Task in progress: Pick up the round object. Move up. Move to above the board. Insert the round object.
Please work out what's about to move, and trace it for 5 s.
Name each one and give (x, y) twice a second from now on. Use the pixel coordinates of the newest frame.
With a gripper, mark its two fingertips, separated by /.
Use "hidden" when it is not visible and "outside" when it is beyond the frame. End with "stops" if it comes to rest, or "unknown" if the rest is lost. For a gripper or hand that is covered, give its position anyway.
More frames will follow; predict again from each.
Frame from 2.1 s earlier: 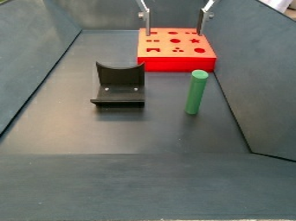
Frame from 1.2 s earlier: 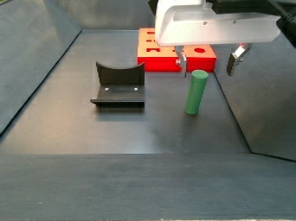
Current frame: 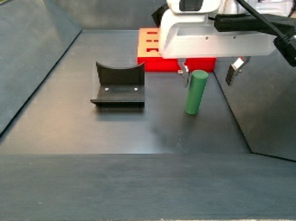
green cylinder: (197, 92) (205, 92) (204, 90) (204, 89) (210, 70) (231, 50) (253, 18) (230, 1) hidden hidden hidden
gripper: (187, 85)/(225, 83) (198, 85)/(215, 84) (197, 83)/(214, 82) (197, 81)/(214, 80) (203, 61)/(222, 60) (227, 36)/(246, 36) (249, 1)/(270, 2) outside outside outside outside

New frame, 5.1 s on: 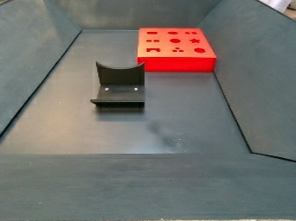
green cylinder: hidden hidden (173, 1) (174, 8) (174, 15) (174, 21) (176, 24) (177, 26) (178, 29) stops
gripper: outside outside outside (165, 0)/(177, 1) (168, 5)/(180, 6) (169, 12)/(181, 13) (170, 15)/(182, 16) (172, 17)/(184, 18) (172, 21)/(184, 22) stops

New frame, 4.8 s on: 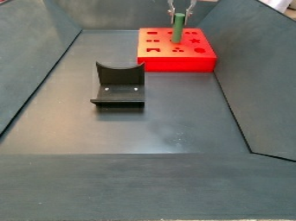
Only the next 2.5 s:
green cylinder: (178, 31) (178, 31) (176, 32) (173, 39) (174, 38) (175, 37)
gripper: (173, 22)/(184, 23) (173, 22)/(184, 23) (171, 24)/(182, 25) (168, 32)/(179, 33) (168, 31)/(179, 33) (170, 30)/(181, 30)

